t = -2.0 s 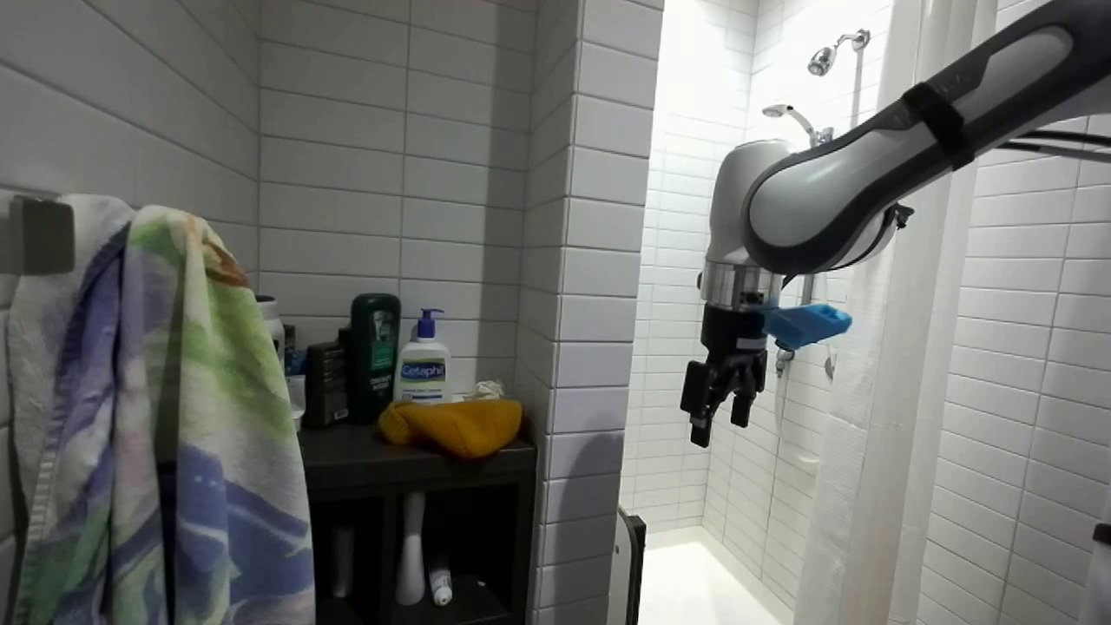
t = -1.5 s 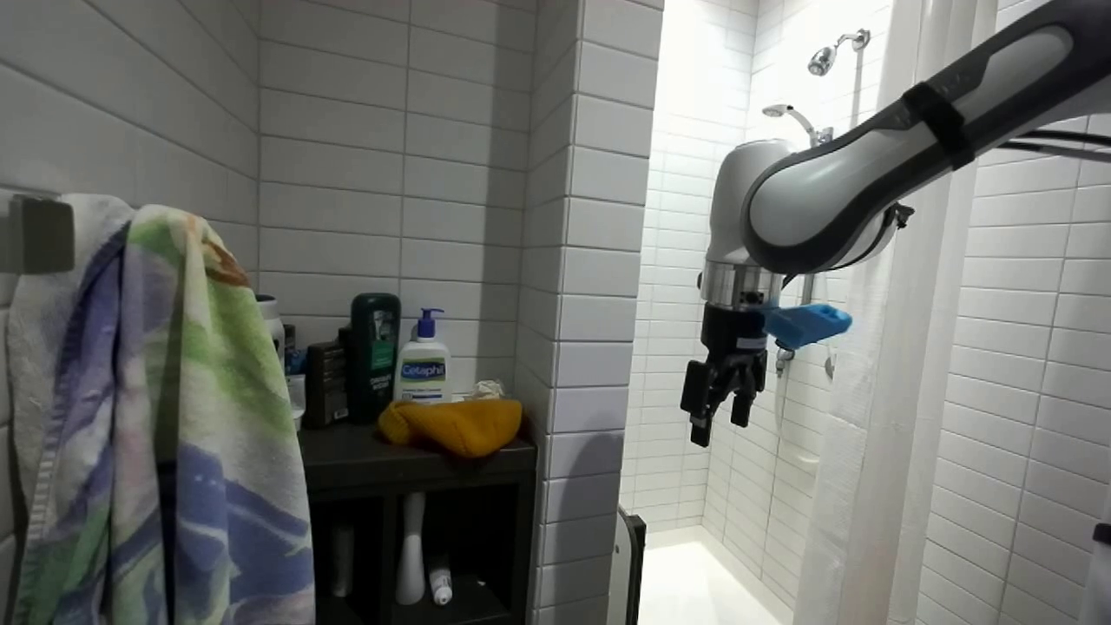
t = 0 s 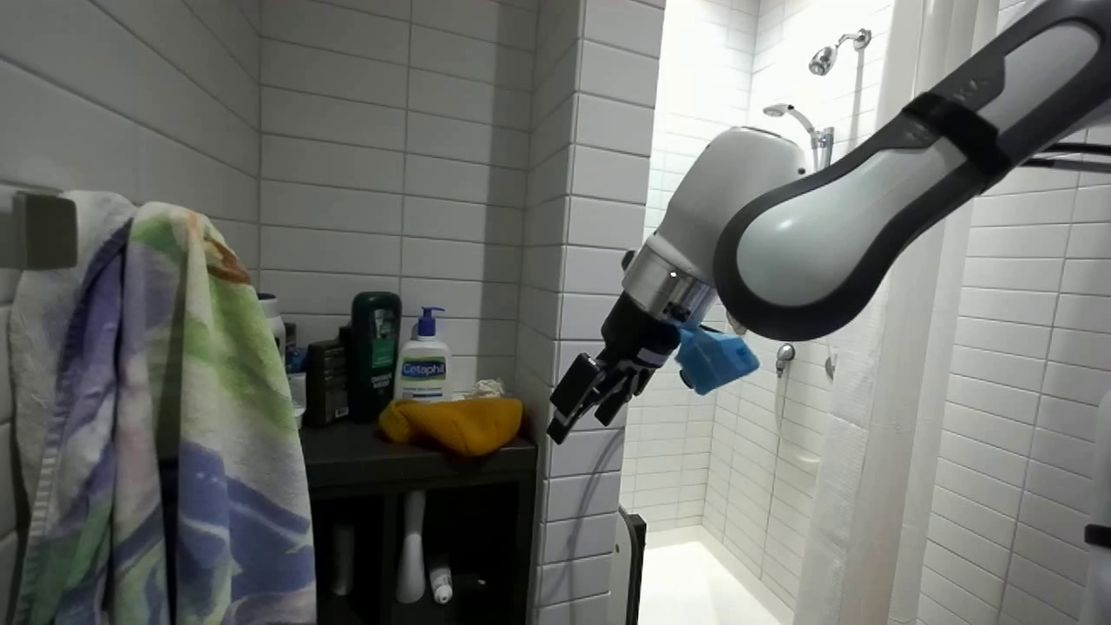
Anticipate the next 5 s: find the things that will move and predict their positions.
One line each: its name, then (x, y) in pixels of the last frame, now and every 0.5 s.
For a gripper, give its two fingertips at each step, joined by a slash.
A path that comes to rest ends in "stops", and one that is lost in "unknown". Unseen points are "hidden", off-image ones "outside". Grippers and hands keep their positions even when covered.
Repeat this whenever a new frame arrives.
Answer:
gripper: (597, 423)/(554, 440) (572, 421)/(527, 442) (557, 403)/(510, 421) (554, 407)/(506, 425) (519, 425)/(465, 444) (473, 403)/(416, 420) (423, 360)/(371, 390) (409, 343)/(373, 386) (432, 346)/(414, 392) (427, 358)/(413, 404) (427, 355)/(417, 405)

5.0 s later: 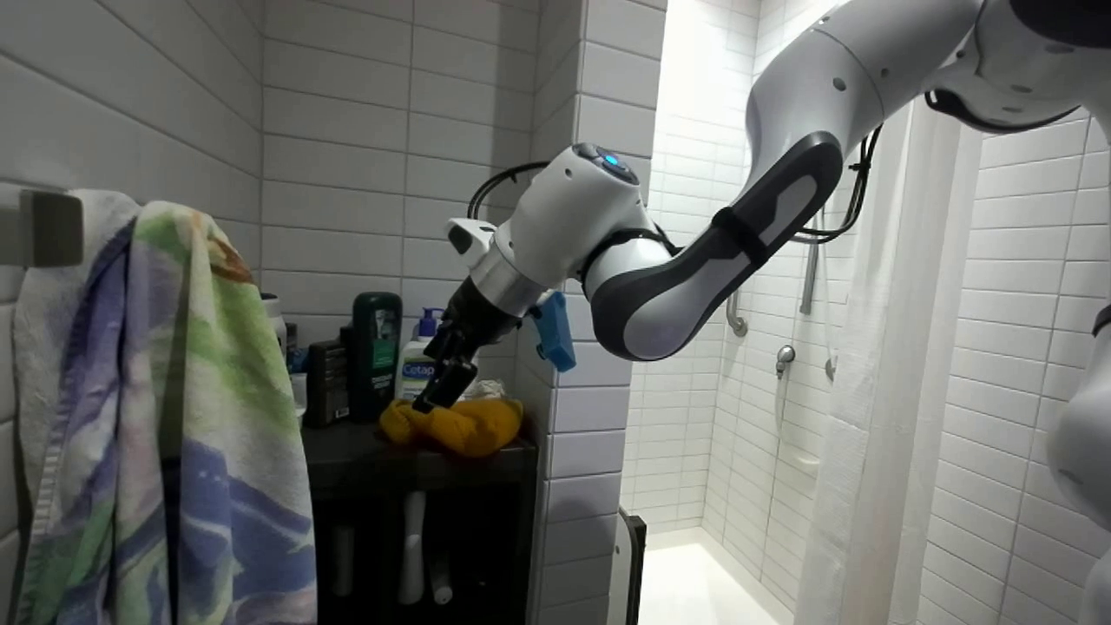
gripper: (427, 355)/(417, 405) (421, 334)/(425, 390) (409, 339)/(422, 399) (424, 345)/(443, 401) (414, 348)/(430, 403) (426, 356)/(442, 407) (433, 365)/(445, 414) (421, 371)/(429, 420) (442, 392)/(451, 440) (453, 424)/(456, 471) (456, 425)/(451, 471)

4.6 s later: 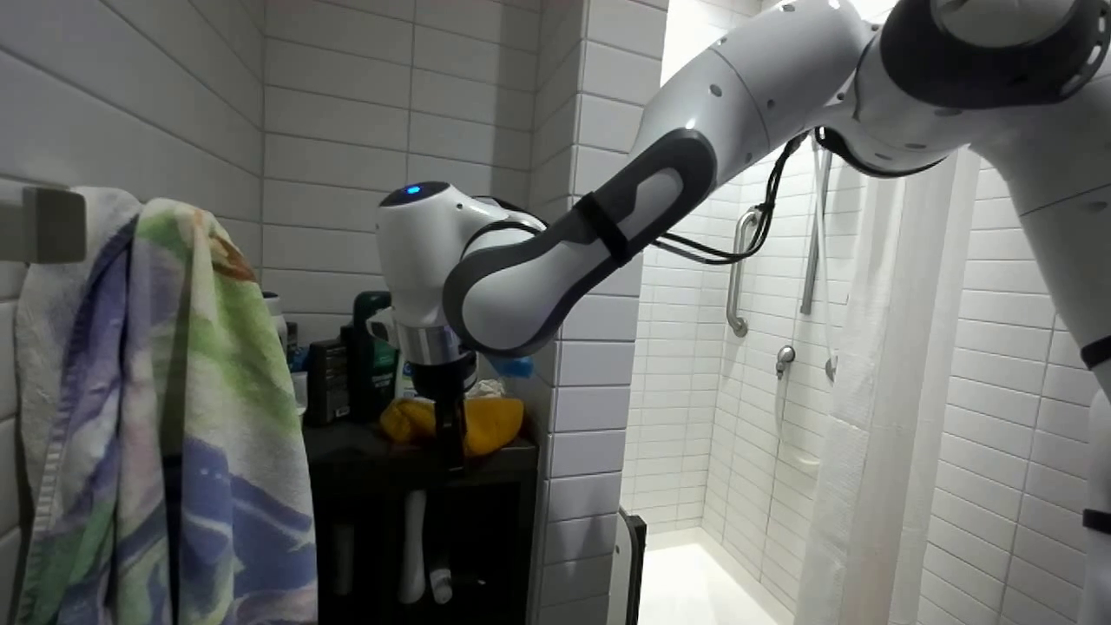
yellow knit beanie: (453, 425) (453, 425) (453, 425) (453, 425) (453, 425) (453, 423) (453, 421) (448, 418) (431, 417) (420, 407) (413, 388)
gripper: (455, 427)/(457, 473) (452, 417)/(446, 464) (446, 398)/(440, 444) (459, 415)/(454, 463) (460, 411)/(453, 456) (456, 422)/(453, 441) (454, 429)/(453, 431) (452, 405)/(451, 408) (441, 396)/(439, 398) (441, 387)/(440, 389) (435, 373)/(434, 374)

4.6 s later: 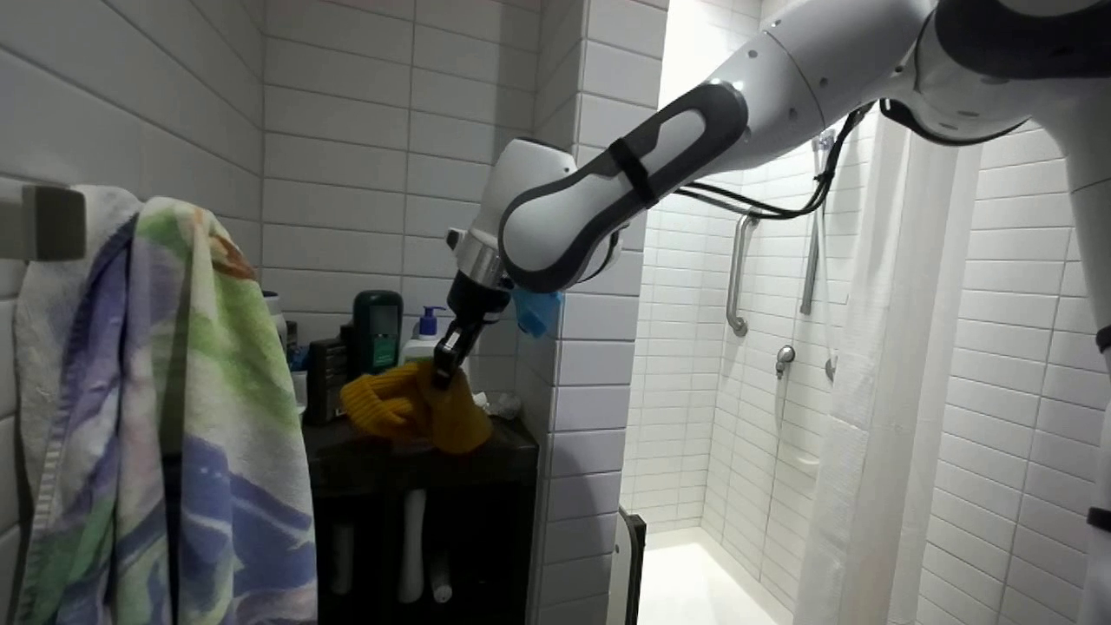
yellow knit beanie: (418, 404) (411, 384) (404, 364) (401, 327) (399, 288) (444, 282) (477, 285) (500, 285) (496, 277) (451, 253) (386, 226)
gripper: (440, 384)/(439, 386) (433, 369)/(431, 370) (426, 329)/(425, 330) (413, 285)/(412, 286) (424, 246)/(423, 246) (465, 231)/(465, 231) (499, 229)/(500, 227) (526, 216)/(529, 214) (528, 195)/(532, 192) (496, 158)/(500, 155) (444, 125)/(448, 121)

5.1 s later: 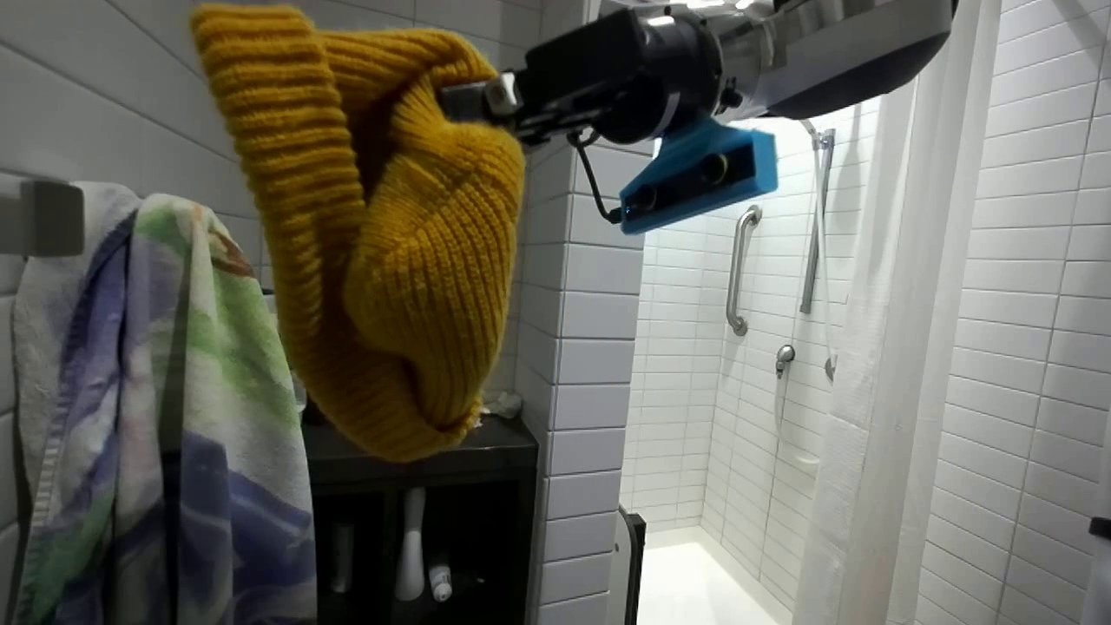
yellow knit beanie: (377, 222) (281, 227) (186, 232) (169, 246) (206, 266) (206, 264) (194, 255) (168, 254) (139, 252) (116, 294) (93, 336)
gripper: (435, 122)/(439, 118) (361, 107)/(363, 102) (264, 89)/(264, 83) (189, 75)/(188, 69) (262, 164)/(262, 161) (285, 162)/(284, 159) (266, 152)/(266, 149) (242, 138)/(242, 134) (188, 96)/(187, 90) (143, 91)/(142, 85) (80, 174)/(77, 169)

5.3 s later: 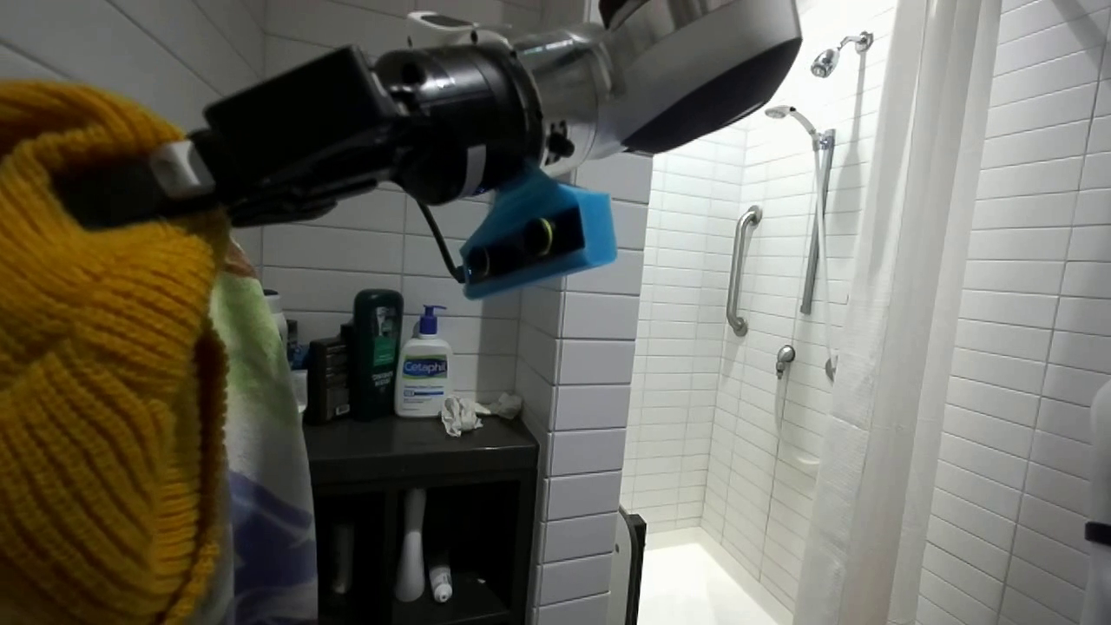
yellow knit beanie: (78, 365) (67, 391) (56, 417) (69, 425) hidden hidden hidden hidden hidden hidden hidden
gripper: (71, 207)/(68, 202) (80, 287)/(74, 281) (120, 349)/(96, 336) (185, 337)/(165, 317) (373, 347)/(368, 347) (514, 350)/(507, 359) (592, 359)/(584, 377) (647, 367)/(635, 391) (689, 356)/(670, 381) (737, 349)/(711, 374) (790, 342)/(759, 366)

